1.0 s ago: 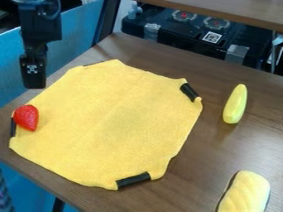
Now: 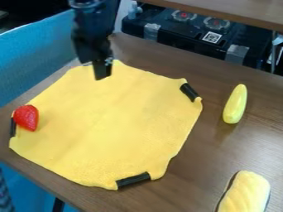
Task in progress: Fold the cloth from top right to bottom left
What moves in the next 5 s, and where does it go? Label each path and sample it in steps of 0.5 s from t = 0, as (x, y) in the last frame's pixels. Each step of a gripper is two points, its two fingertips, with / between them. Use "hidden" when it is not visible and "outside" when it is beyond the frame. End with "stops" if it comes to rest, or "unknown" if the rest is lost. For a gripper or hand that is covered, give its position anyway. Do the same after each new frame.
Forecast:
yellow cloth with black tape: (105, 123) (105, 123) (105, 123) (105, 123) (105, 123) (103, 124) (99, 127) (88, 127) (77, 125) (64, 125) (50, 130)
black robot gripper: (101, 80)/(89, 64) (145, 82)/(119, 74) (192, 88)/(162, 82) (202, 93)/(175, 88) (197, 101)/(175, 96) (182, 98)/(175, 95) (157, 79)/(151, 77) (102, 86)/(96, 83) (58, 90)/(51, 88) outside outside

